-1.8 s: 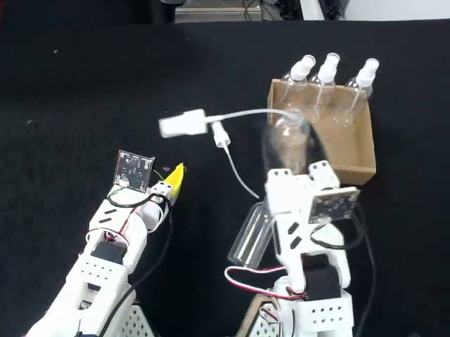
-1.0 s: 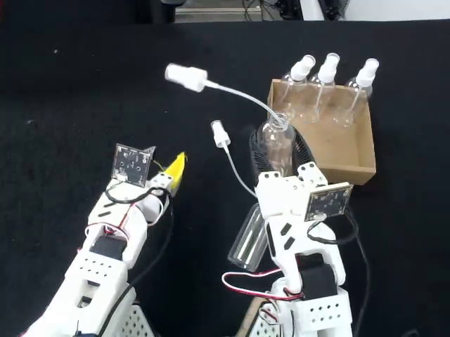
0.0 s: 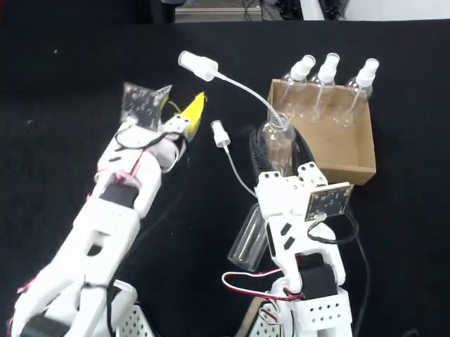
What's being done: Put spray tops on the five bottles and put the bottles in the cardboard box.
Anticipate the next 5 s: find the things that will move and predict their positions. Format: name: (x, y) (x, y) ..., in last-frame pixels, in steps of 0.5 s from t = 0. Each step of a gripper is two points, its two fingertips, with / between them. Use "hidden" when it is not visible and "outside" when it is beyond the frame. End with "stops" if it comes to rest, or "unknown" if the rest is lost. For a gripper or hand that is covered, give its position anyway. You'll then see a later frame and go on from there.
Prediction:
white spray top with tube: (216, 77) (216, 77) (217, 71) (239, 80) (275, 101) (290, 110) (278, 119) stops
left gripper: (172, 86)/(204, 92) (184, 75)/(215, 82) (188, 58)/(221, 66) (209, 55)/(242, 68) (244, 62)/(274, 85) (260, 74)/(287, 101) (224, 65)/(255, 91) (224, 43)/(261, 69) (241, 62)/(272, 89) (252, 68)/(280, 97) (253, 55)/(284, 84)

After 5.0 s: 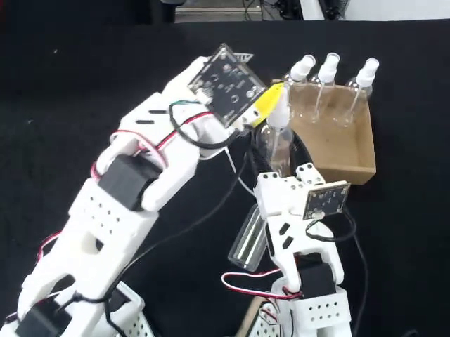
clear plastic bottle: (276, 150) (276, 150) (275, 150) (275, 150) (278, 152) (334, 156) (409, 156) (447, 146) hidden hidden (442, 176)
white spray top with tube: (278, 118) (278, 118) (276, 119) (276, 121) (279, 123) (343, 127) (424, 126) hidden hidden hidden hidden
left gripper: (253, 55)/(284, 84) (252, 41)/(287, 70) (250, 60)/(281, 87) (261, 79)/(291, 109) (236, 81)/(268, 111) (192, 117)/(222, 138) (169, 153)/(195, 167) (168, 157)/(195, 168) stops
right gripper: (253, 131)/(291, 128) (253, 131)/(291, 128) (252, 132)/(289, 128) (252, 132)/(290, 129) (255, 135)/(293, 131) (315, 134)/(353, 140) (394, 128)/(435, 144) (439, 128)/(449, 145) (449, 143)/(449, 166) (446, 151)/(449, 172) (439, 160)/(449, 180)

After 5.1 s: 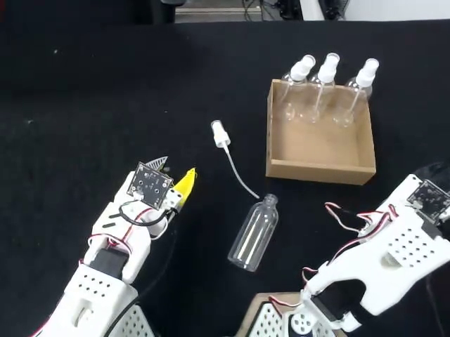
clear plastic bottle: (441, 178) (446, 172) (449, 169) hidden hidden hidden (446, 174) hidden hidden hidden hidden
right gripper: (437, 162)/(449, 183) (445, 157)/(449, 178) (448, 155)/(449, 176) (449, 151)/(449, 173) (449, 154)/(449, 176) (449, 155)/(449, 177) (446, 158)/(449, 180) (449, 154)/(449, 176) (449, 154)/(449, 176) (449, 156)/(449, 177) (447, 158)/(449, 179)

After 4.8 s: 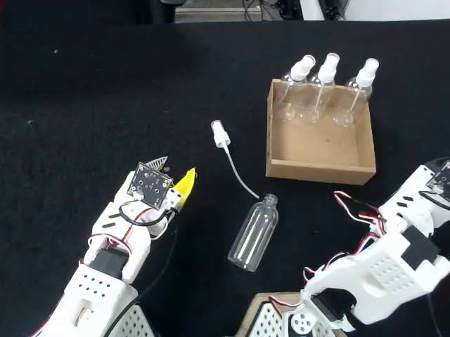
clear plastic bottle: hidden hidden (446, 174) (448, 171) (449, 170) hidden hidden (368, 112) (339, 115) (310, 117) (302, 124)
white spray top with tube: hidden hidden hidden hidden hidden hidden hidden (386, 84) (351, 88) (317, 92) (307, 100)
right gripper: (449, 157)/(449, 178) (445, 160)/(449, 181) (443, 161)/(449, 181) (446, 158)/(449, 179) (447, 157)/(449, 178) (448, 150)/(449, 170) (402, 115)/(419, 130) (355, 91)/(385, 100) (324, 95)/(355, 100) (294, 98)/(326, 99) (286, 104)/(318, 104)

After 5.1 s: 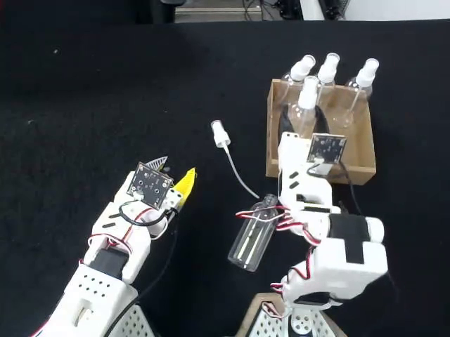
clear plastic bottle: (301, 126) (299, 129) (295, 130) stops
right gripper: (285, 105)/(317, 105) (284, 109)/(315, 109) (281, 110)/(313, 110) (281, 115)/(331, 120) (283, 118)/(339, 124) (285, 121)/(343, 127) (279, 134)/(338, 139) (260, 162)/(318, 165) (253, 173)/(309, 178) (254, 193)/(303, 194) (243, 222)/(285, 220)

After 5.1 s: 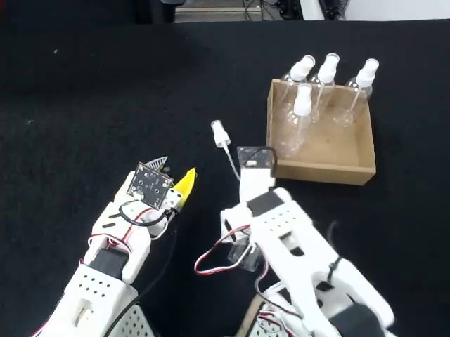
clear plastic bottle: (254, 234) (254, 234) (260, 224) (266, 212) (273, 199) (259, 181) (259, 177) (260, 177) (305, 169) (310, 168) (310, 168)
left gripper: (168, 157)/(195, 168) (168, 157)/(195, 168) (166, 156)/(193, 167) (163, 155)/(190, 166) (160, 154)/(188, 164) (142, 150)/(170, 157) (147, 151)/(175, 158) (169, 138)/(195, 145) (205, 135)/(228, 143) (216, 125)/(238, 132) (219, 128)/(238, 135)
right gripper: (240, 228)/(281, 225) (242, 232)/(272, 231) (248, 223)/(275, 219) (254, 211)/(281, 203) (260, 199)/(286, 187) (246, 185)/(275, 173) (244, 180)/(275, 169) (245, 179)/(276, 168) (288, 167)/(323, 167) (292, 166)/(328, 166) (292, 166)/(328, 166)

